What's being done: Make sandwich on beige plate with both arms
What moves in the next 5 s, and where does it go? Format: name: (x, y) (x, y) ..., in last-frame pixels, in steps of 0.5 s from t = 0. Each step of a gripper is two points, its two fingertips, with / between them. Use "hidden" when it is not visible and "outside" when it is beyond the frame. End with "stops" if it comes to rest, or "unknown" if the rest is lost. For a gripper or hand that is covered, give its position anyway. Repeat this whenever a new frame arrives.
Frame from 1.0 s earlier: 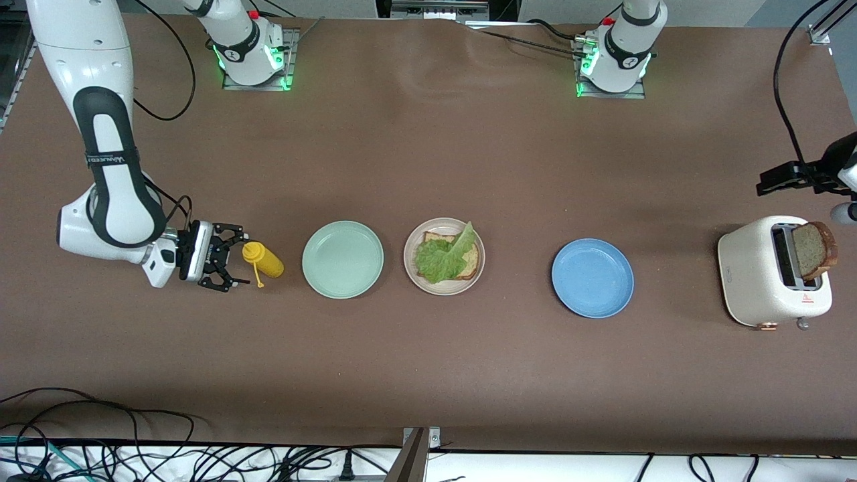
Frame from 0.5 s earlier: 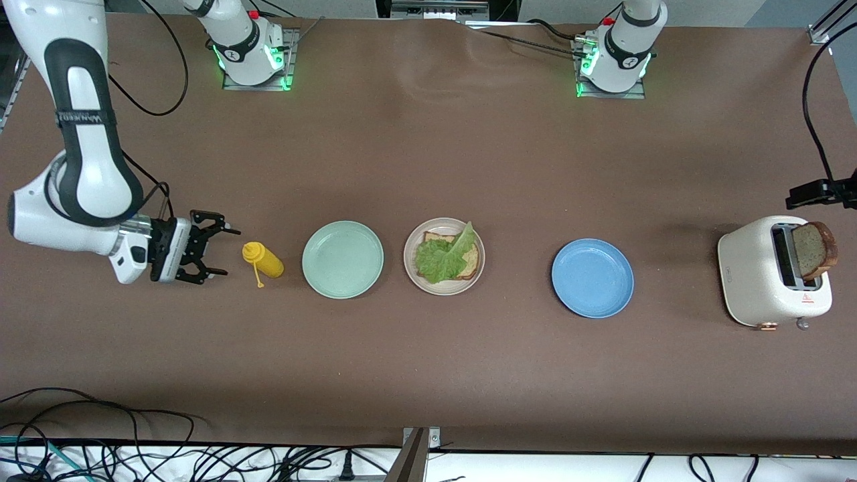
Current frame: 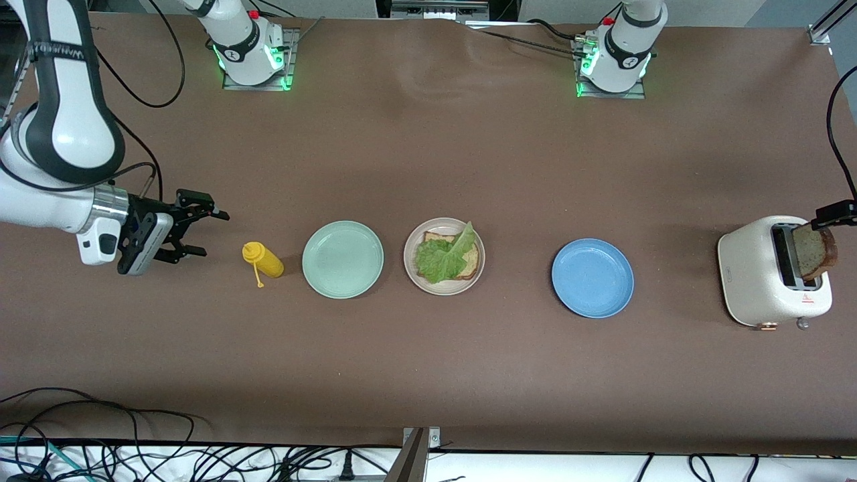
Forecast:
slice of toasted bread: (809, 250) (809, 250) (809, 250) (794, 241) (770, 224) (723, 209) (586, 207) (505, 214) (474, 225) (454, 240) (452, 247)
robot's left gripper: (816, 225)/outside (815, 238)/outside (809, 243)/(831, 244) (825, 240)/(831, 240) (844, 200)/(849, 200) (738, 199)/(742, 200) (585, 196)/(588, 197) (519, 211)/(521, 212) (489, 223)/(491, 224) (468, 237)/(470, 238) (465, 243)/(473, 249)
robot's right gripper: (205, 252)/(226, 219) (171, 229)/(205, 207) (139, 198)/(181, 195) (117, 167)/(163, 170) (87, 160)/(132, 167) (70, 150)/(117, 157) (64, 149)/(112, 156) (69, 152)/(118, 158) (81, 158)/(131, 164) stops

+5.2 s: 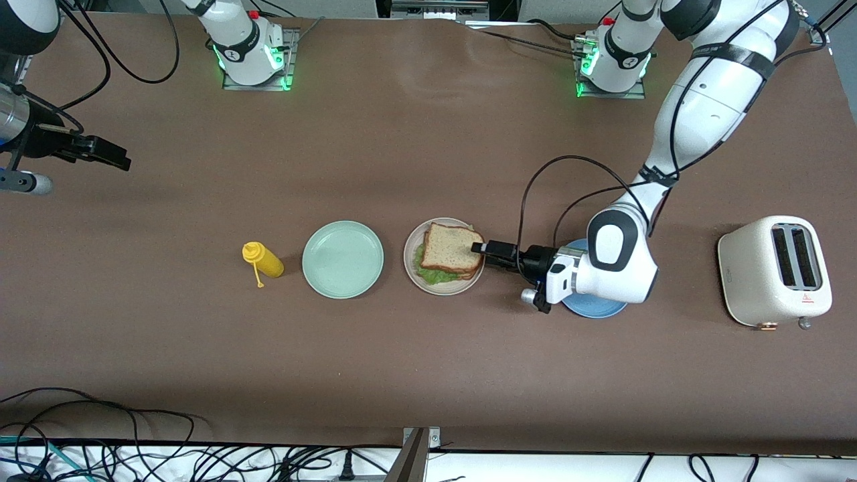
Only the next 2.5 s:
robot's left gripper: (472, 246)/(484, 257) (494, 247)/(513, 263) (547, 230)/(578, 245) (616, 216)/(659, 228) (666, 180)/(719, 185) (675, 163)/(729, 166)
robot's right gripper: (77, 158)/(126, 166) (86, 161)/(135, 167) (102, 161)/(155, 163) (101, 160)/(154, 162) (79, 158)/(130, 165) (70, 157)/(122, 164)

